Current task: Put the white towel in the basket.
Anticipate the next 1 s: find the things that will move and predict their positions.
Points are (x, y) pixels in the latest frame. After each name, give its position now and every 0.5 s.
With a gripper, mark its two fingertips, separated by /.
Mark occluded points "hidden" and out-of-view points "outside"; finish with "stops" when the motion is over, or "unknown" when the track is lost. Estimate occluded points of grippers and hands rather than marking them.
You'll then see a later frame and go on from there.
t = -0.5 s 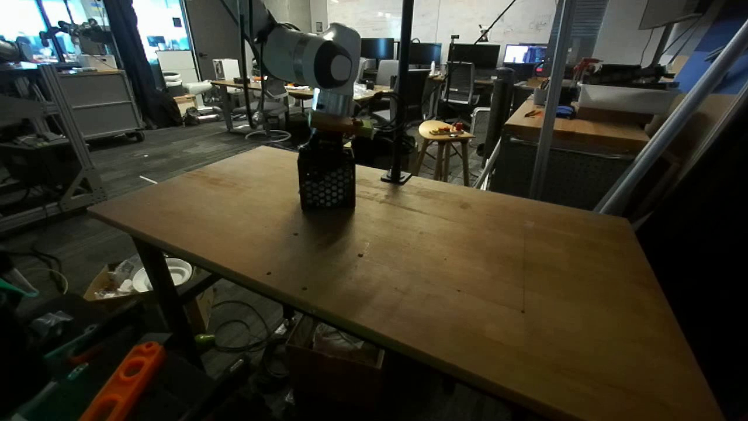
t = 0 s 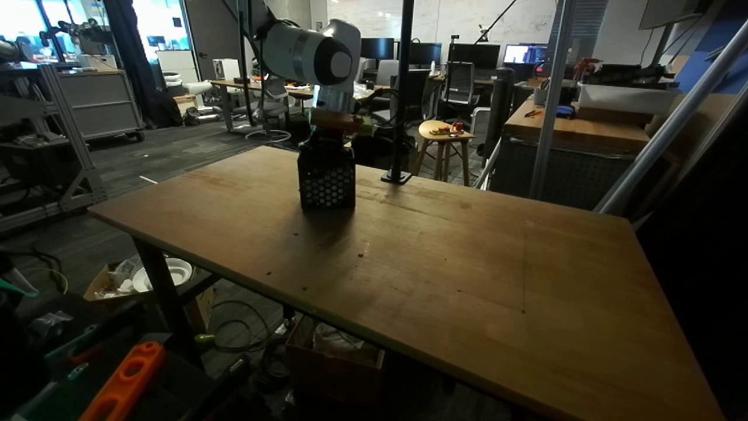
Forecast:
gripper: (321, 185)/(320, 185) (327, 166)/(327, 166) (341, 145)/(340, 145)

